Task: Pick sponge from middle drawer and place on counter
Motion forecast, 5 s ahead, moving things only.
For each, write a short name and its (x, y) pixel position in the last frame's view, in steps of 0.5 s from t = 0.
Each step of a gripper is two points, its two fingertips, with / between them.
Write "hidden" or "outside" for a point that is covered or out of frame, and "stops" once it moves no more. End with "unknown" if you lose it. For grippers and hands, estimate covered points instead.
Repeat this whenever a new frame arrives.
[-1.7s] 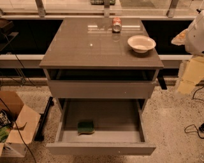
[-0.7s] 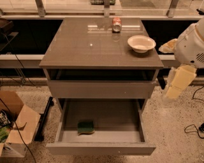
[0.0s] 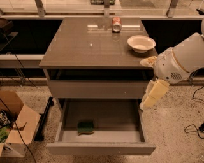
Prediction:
robot gripper: (141, 63)/(142, 108) (140, 65)/(140, 109) (131, 74)/(129, 114) (120, 85)/(116, 120) (115, 91)/(110, 124) (110, 96)/(105, 128) (103, 101)/(97, 132) (97, 106)/(90, 134) (92, 110)/(84, 136) (90, 112)/(80, 136) (89, 115)/(80, 137)

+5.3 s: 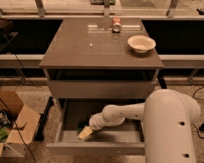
green and yellow sponge: (86, 128) (82, 130) (82, 131) (81, 128) (78, 123) (87, 112) (109, 96) (113, 86) (113, 79) (109, 71) (101, 59)
robot gripper: (89, 117)/(80, 138) (87, 123)/(81, 137) (87, 128)/(82, 138) (88, 124)/(82, 134) (85, 119)/(79, 130) (94, 108)/(89, 121) (116, 90)/(111, 106) (121, 80)/(116, 97) (121, 72)/(116, 89) (116, 64)/(112, 81) (107, 53)/(104, 68)

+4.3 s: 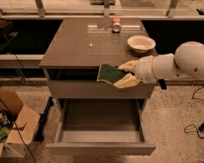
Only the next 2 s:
green and yellow sponge: (112, 75) (104, 63) (96, 52) (90, 44) (89, 45)
robot gripper: (118, 68)/(114, 85) (110, 56)/(107, 73) (102, 45)/(100, 60) (97, 36)/(94, 51) (97, 30)/(92, 47)

